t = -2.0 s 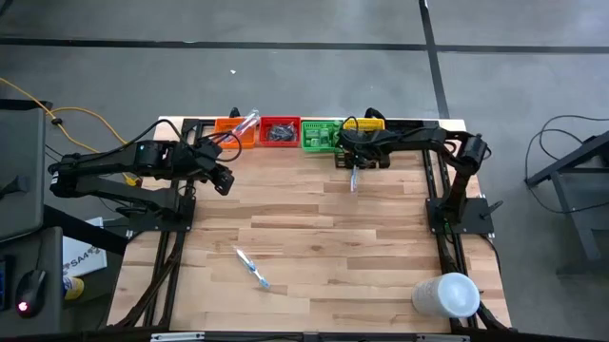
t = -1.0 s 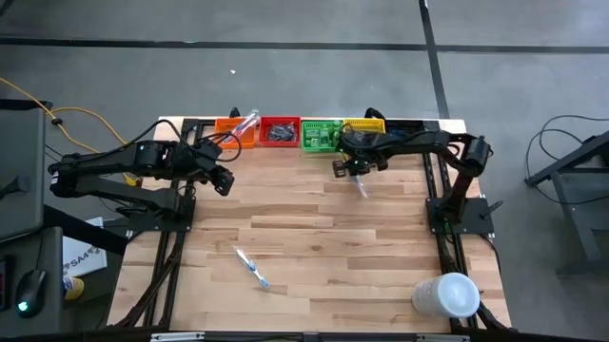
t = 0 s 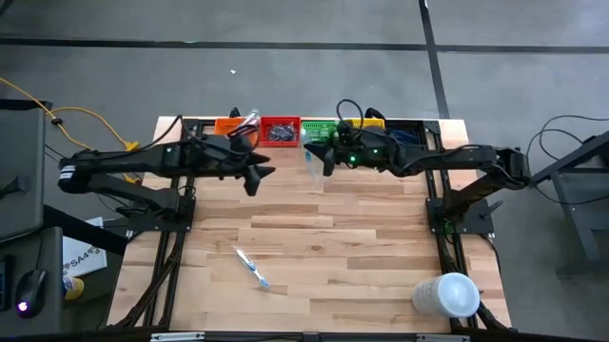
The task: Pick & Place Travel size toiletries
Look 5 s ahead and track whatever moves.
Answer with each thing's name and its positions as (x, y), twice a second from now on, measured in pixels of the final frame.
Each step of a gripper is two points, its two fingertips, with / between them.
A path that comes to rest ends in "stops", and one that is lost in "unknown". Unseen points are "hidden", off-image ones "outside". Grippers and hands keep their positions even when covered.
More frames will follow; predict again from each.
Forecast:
wrapped blue and white toothbrush: (308, 155) (305, 150) (301, 148) (299, 147) (297, 146) (281, 140) (259, 131) (240, 124) (239, 128) stops
robot's left gripper: (268, 159)/(273, 168) (294, 158)/(298, 169) (302, 161)/(305, 172) (303, 165)/(305, 172) (303, 169)/(303, 170) (278, 147)/(279, 148) (244, 130)/(244, 131) (230, 132)/(231, 133) (226, 133)/(230, 138) (225, 148)/(232, 150) (236, 186)/(241, 191)
robot's right gripper: (305, 145)/(305, 145) (303, 139)/(303, 139) (300, 140)/(300, 140) (298, 142)/(298, 142) (297, 147)/(297, 144) (324, 130)/(321, 120) (344, 111)/(343, 102) (344, 104)/(345, 95) (343, 105)/(345, 96) (341, 113)/(343, 105) (342, 122)/(341, 113)

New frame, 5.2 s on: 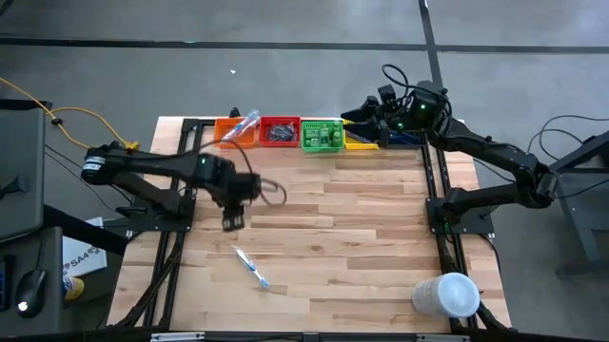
wrapped blue and white toothbrush: (251, 268) (251, 268) (251, 268) (251, 268) (252, 268) (253, 245) (250, 187) (246, 143) (242, 128) stops
robot's left gripper: (239, 202)/(240, 210) (240, 228)/(232, 241) (246, 246)/(236, 258) (248, 250)/(238, 260) (244, 254)/(240, 259) (239, 251)/(238, 252) (238, 199)/(238, 200) (235, 153)/(236, 154) (231, 139)/(232, 140) (226, 133)/(227, 135) (224, 132)/(228, 138)
robot's right gripper: (343, 126)/(340, 116) (342, 128)/(340, 119) (339, 135)/(336, 126) (335, 141)/(334, 132) (334, 141)/(333, 132) (334, 141)/(333, 132) (334, 142)/(333, 132) (334, 139)/(333, 129) (333, 136)/(334, 125) (333, 126)/(337, 117) (333, 126)/(337, 117)

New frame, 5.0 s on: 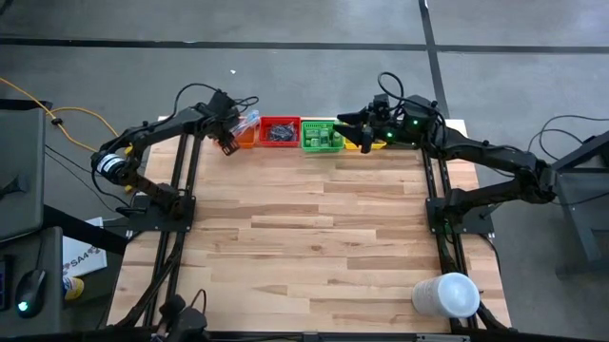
robot's left gripper: (224, 132)/(228, 138) (226, 124)/(234, 132) (235, 127)/(241, 130) (242, 133)/(246, 139) (242, 141)/(245, 147) (241, 158)/(241, 167) (244, 189)/(242, 198) (240, 189)/(239, 197) (241, 183)/(241, 192) stops
robot's right gripper: (333, 126)/(337, 117) (333, 128)/(336, 119) (339, 137)/(339, 127) (348, 130)/(348, 119) (348, 119)/(352, 109) (352, 157)/(350, 141) (362, 192)/(358, 178) (375, 201)/(368, 186) (377, 191)/(372, 176) (378, 177)/(378, 163) (377, 176)/(378, 163)

